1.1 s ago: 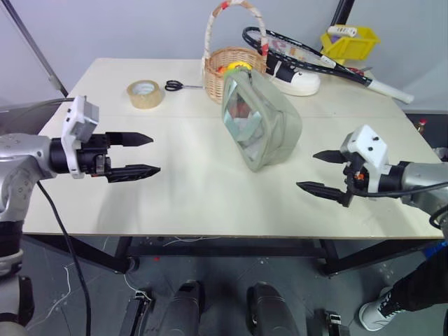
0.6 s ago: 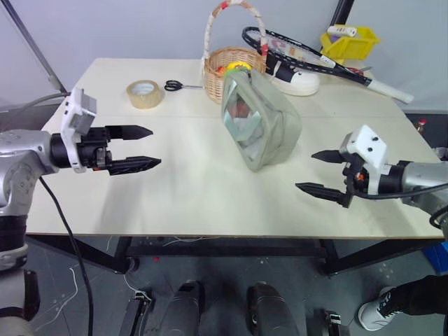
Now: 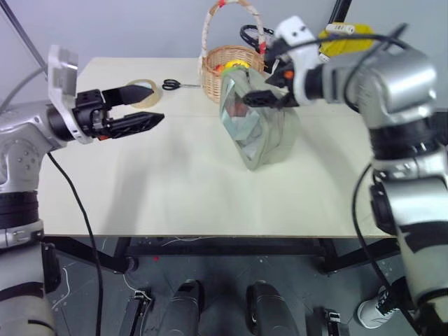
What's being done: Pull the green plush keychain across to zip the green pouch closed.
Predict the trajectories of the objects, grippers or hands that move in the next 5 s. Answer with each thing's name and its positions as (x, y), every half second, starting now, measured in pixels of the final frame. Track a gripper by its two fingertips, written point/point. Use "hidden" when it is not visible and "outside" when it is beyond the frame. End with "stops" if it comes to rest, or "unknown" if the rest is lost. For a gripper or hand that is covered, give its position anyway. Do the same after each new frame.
green zip pouch with clear window: (260, 119) (249, 114) (231, 112) (210, 154) (213, 154) (214, 158) (217, 158) stops
green plush keychain: (239, 69) (220, 65) (183, 71) (150, 130) (152, 130) (152, 136) (156, 136) (158, 136) (157, 135) (174, 129) (200, 122)
left gripper: (154, 91)/(165, 116) (157, 101)/(168, 127) (158, 103)/(170, 130) (156, 104)/(168, 131) (156, 106)/(168, 133) (155, 108)/(166, 135) (147, 114)/(157, 142) (134, 128)/(145, 153) (145, 125)/(153, 138) (170, 125)/(173, 130) (191, 114)/(197, 121)
right gripper: (264, 81)/(242, 99) (244, 91)/(235, 102) (232, 89)/(225, 100) (224, 129)/(218, 141) (224, 132)/(220, 144) (230, 133)/(228, 156) (247, 128)/(247, 159) (266, 141)/(260, 155) stops

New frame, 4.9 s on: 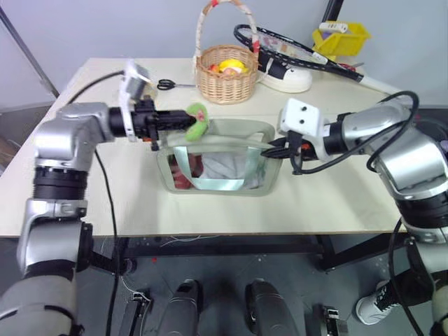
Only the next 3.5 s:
green zip pouch with clear window: (219, 157) (219, 157) (219, 157) (221, 158) (224, 159) (224, 159) (224, 160) (227, 163)
green plush keychain: (197, 121) (209, 123) (211, 123) (212, 124) (214, 126) (215, 125) (247, 125) (310, 167)
left gripper: (193, 117)/(197, 121) (184, 100)/(196, 121) (162, 136)/(164, 166) (166, 142)/(170, 158) (170, 146)/(174, 153) (170, 148)/(174, 154) (169, 148)/(174, 154) (170, 152)/(175, 158)
right gripper: (267, 144)/(260, 154) (268, 143)/(261, 153) (269, 143)/(262, 153) (255, 125)/(248, 148) (237, 102)/(232, 141) (220, 120)/(215, 133) (244, 121)/(239, 128) (306, 161)/(302, 168)

